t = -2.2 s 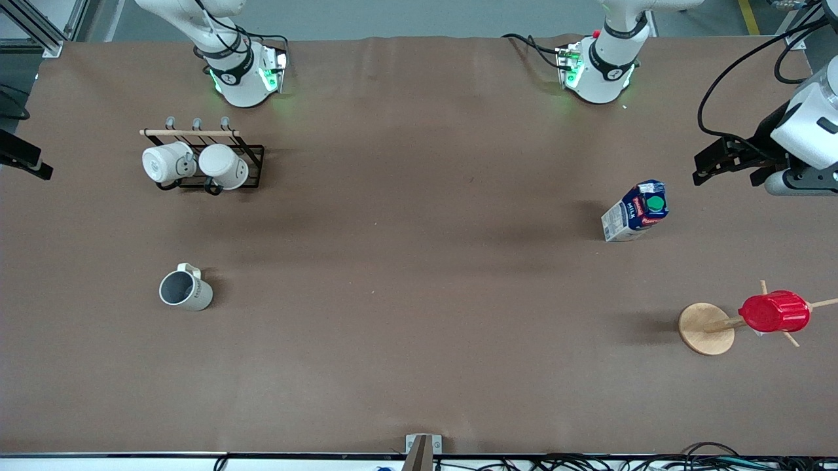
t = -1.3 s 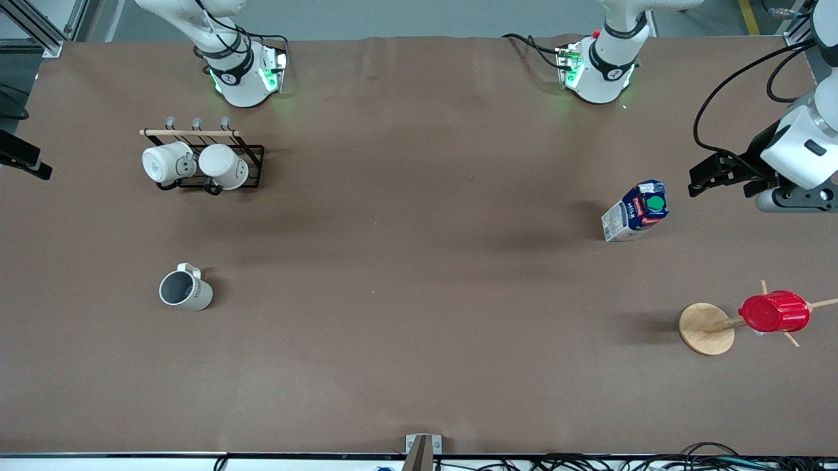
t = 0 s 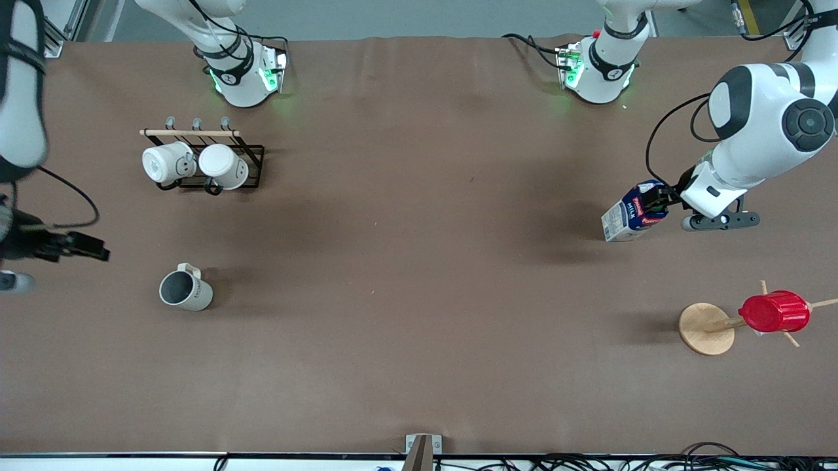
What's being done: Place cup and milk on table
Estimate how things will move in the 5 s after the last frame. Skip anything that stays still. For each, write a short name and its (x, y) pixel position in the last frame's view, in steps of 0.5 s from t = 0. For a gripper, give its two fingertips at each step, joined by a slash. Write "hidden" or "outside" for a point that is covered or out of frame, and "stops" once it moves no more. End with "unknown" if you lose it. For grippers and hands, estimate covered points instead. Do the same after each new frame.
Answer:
white mug with grey interior: (186, 288) (186, 288) (186, 288) (186, 288) (192, 289) (232, 285) (292, 276) (345, 264) (398, 255) (414, 256) (414, 256)
blue and white milk carton: (634, 212) (634, 212) (634, 212) (635, 213) (635, 217) (640, 229) (632, 248) (616, 267) (604, 271) (550, 272) hidden
robot's left gripper: (647, 208)/(683, 206) (642, 209)/(678, 207) (636, 207)/(671, 206) (643, 210)/(658, 209) (646, 213)/(658, 212) (652, 224)/(664, 223) (644, 242)/(657, 243) (626, 262)/(640, 263) (616, 268)/(629, 270) (559, 266)/(572, 268) (499, 257)/(512, 258)
robot's right gripper: (59, 257)/(105, 256) (116, 292)/(156, 286) (144, 294)/(180, 287) (164, 292)/(174, 291) (168, 295)/(169, 294) (209, 290)/(211, 290) (273, 280)/(274, 280) (327, 266)/(328, 266) (380, 252)/(382, 252) (399, 251)/(401, 251) (388, 251)/(411, 256)

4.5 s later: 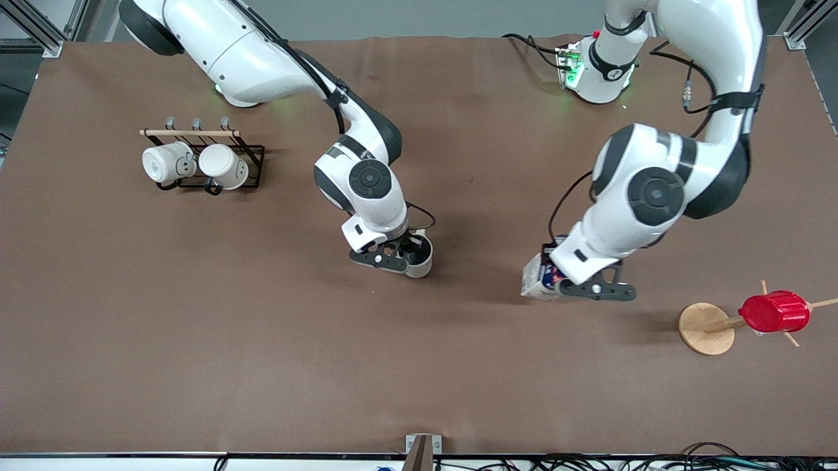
blue and white milk carton: (547, 272) hidden hidden (456, 254) stops
robot's left gripper: (557, 267)/(570, 268) (497, 256)/(510, 257) (464, 253)/(476, 254) (456, 249)/(467, 249) (455, 249)/(468, 249) (443, 252)/(480, 252) (476, 271)/(519, 267) (535, 280)/(581, 276) (589, 246)/(636, 245) (631, 220)/(680, 221) (666, 205)/(716, 209)
robot's right gripper: (399, 251)/(401, 252) (387, 251)/(411, 256) (248, 270)/(292, 280) (107, 246)/(159, 255) (4, 177)/(64, 181) (16, 171)/(75, 174) (17, 172)/(76, 175) (18, 172)/(77, 175) (19, 172)/(78, 175) (31, 173)/(87, 175) (31, 173)/(87, 175)

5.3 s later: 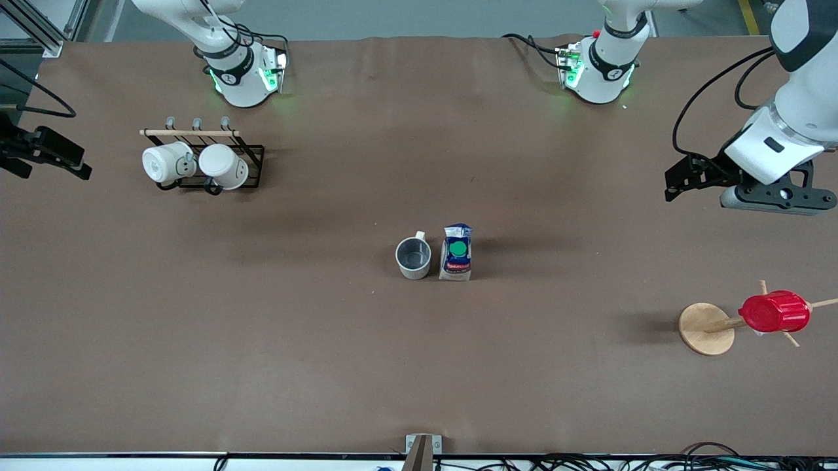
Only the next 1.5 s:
robot's left gripper: (669, 198)/(720, 203) (677, 188)/(731, 192) (678, 178)/(730, 179) (685, 179)/(739, 179)

